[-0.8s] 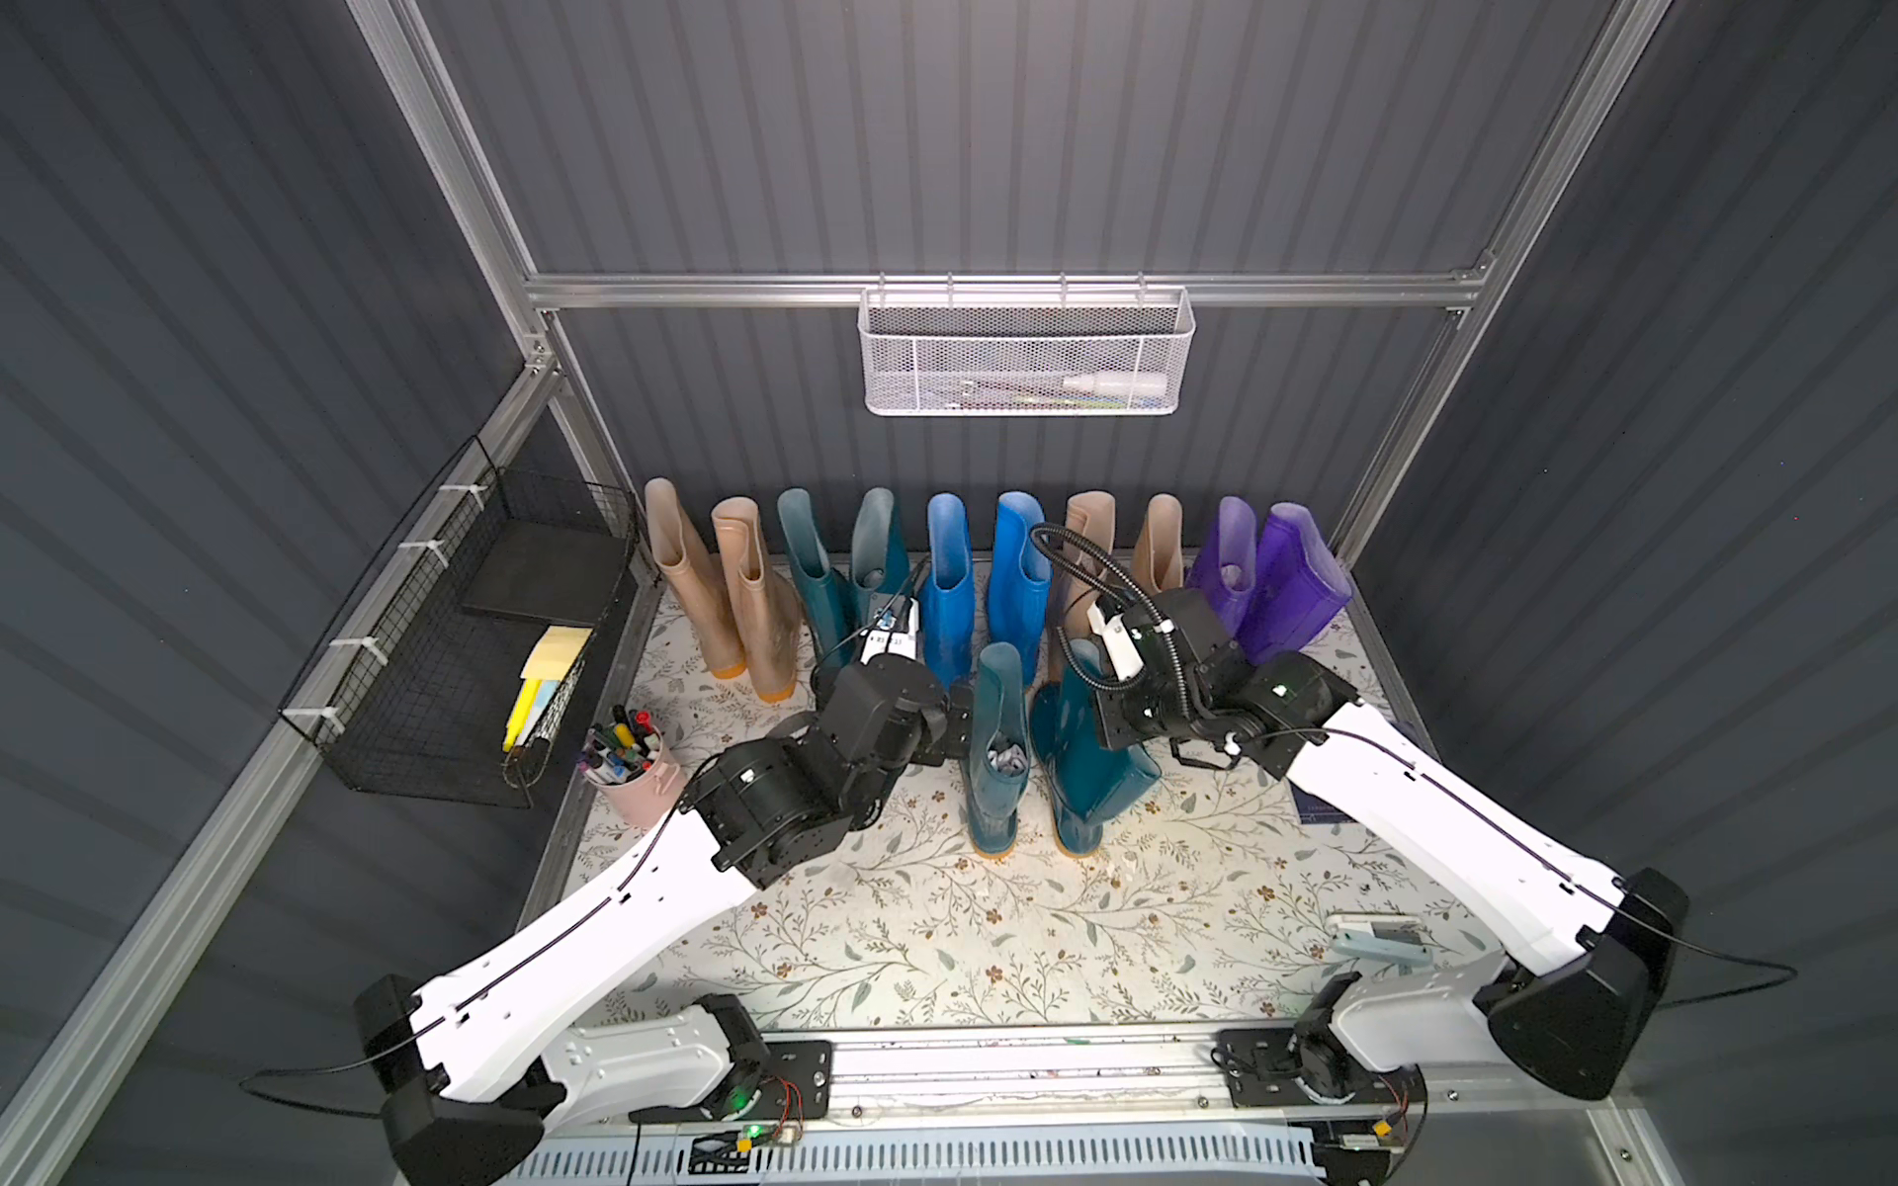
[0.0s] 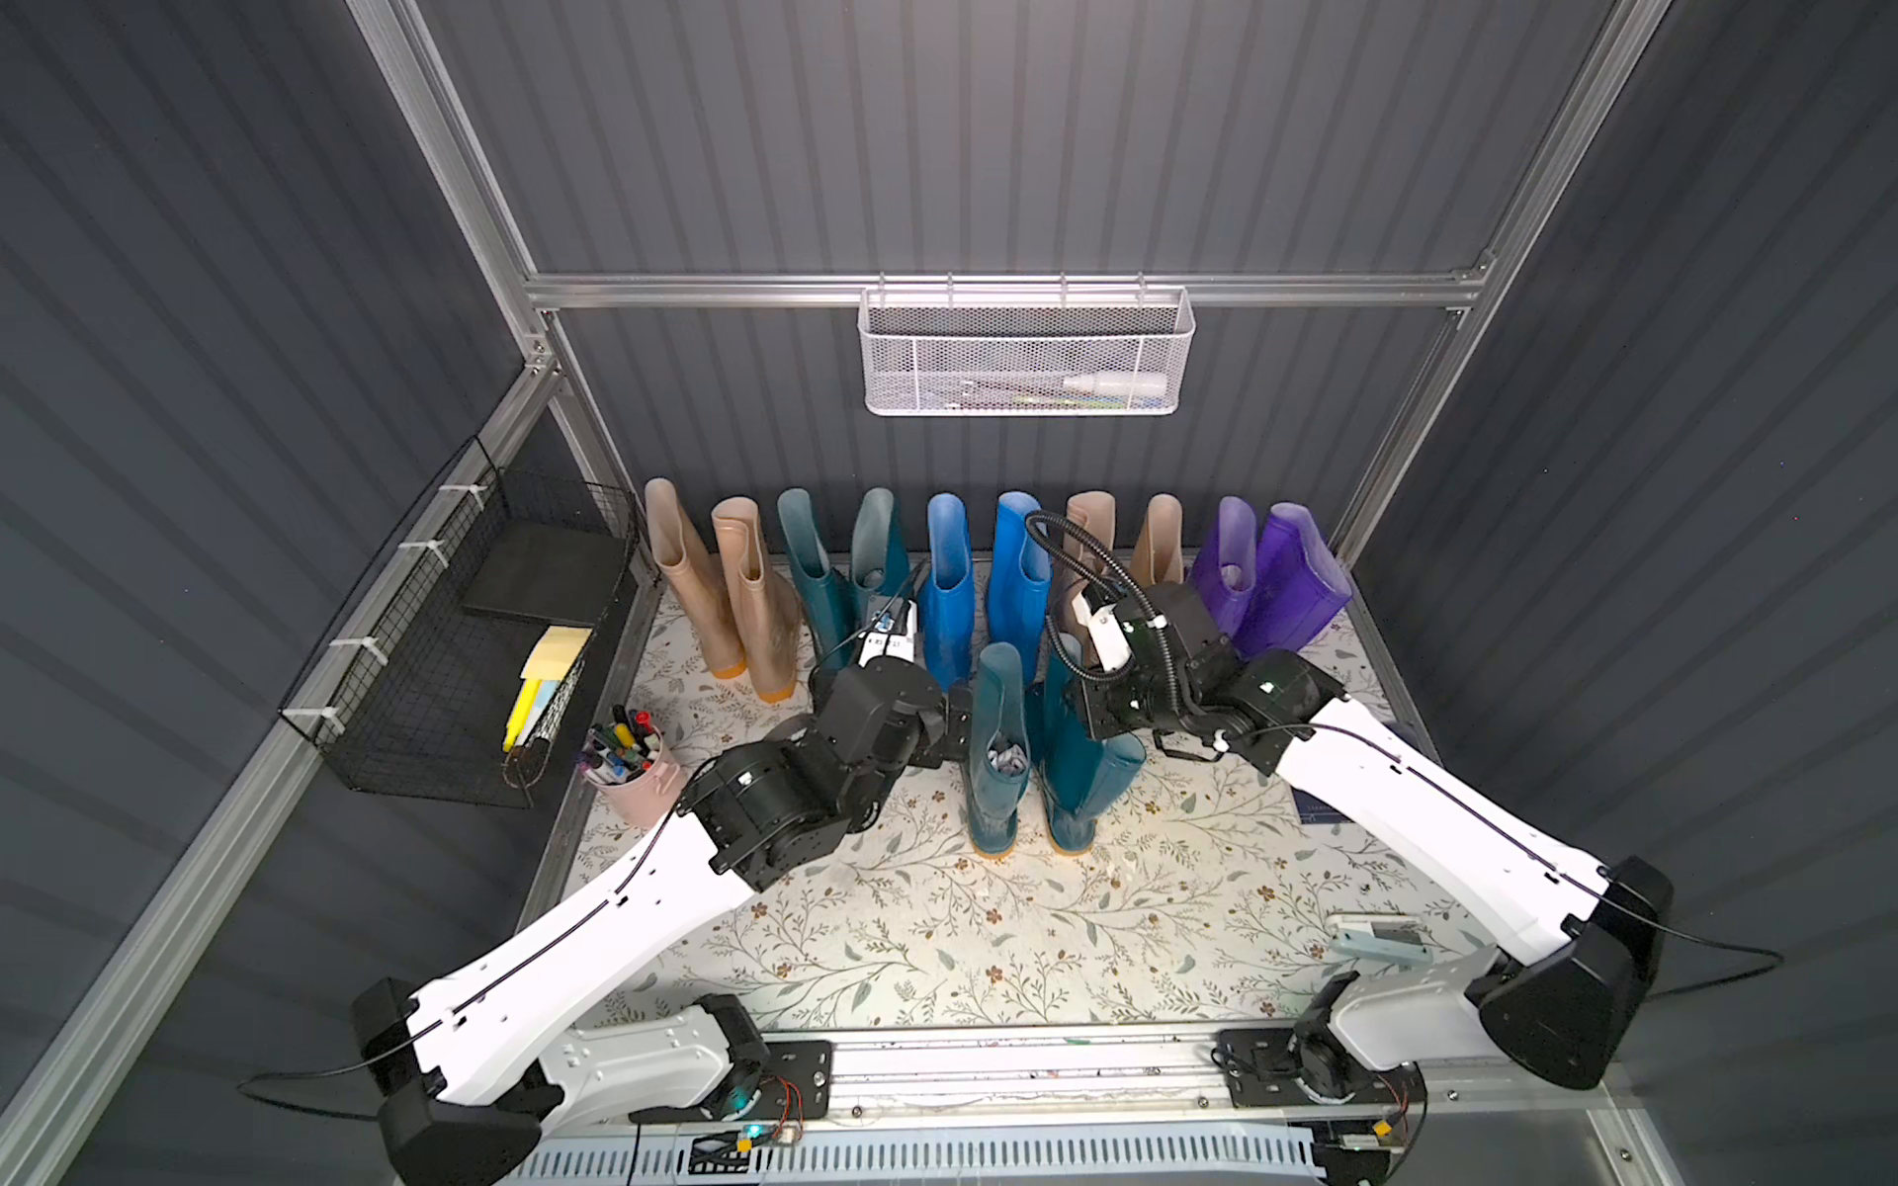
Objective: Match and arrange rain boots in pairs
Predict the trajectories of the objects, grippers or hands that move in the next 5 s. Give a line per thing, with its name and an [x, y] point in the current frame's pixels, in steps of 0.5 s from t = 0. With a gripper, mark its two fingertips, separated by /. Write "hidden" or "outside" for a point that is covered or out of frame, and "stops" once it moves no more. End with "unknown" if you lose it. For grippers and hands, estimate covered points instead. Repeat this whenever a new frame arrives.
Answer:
robot's left gripper: [867, 672]/[958, 684] [867, 672]/[958, 684] [869, 670]/[960, 685] [875, 621]/[967, 645] [787, 541]/[883, 545] [760, 646]/[844, 641] [743, 732]/[821, 724] [718, 728]/[789, 719] [744, 722]/[813, 721] stops
robot's right gripper: [1063, 695]/[1079, 691] [1058, 680]/[1091, 672] [1066, 666]/[1117, 651] [1121, 632]/[1198, 616] [1239, 613]/[1315, 623] [1294, 660]/[1355, 690] [1304, 707]/[1370, 740] [1300, 695]/[1368, 723] [1282, 694]/[1347, 717] [1243, 701]/[1307, 714] [1205, 710]/[1267, 708]

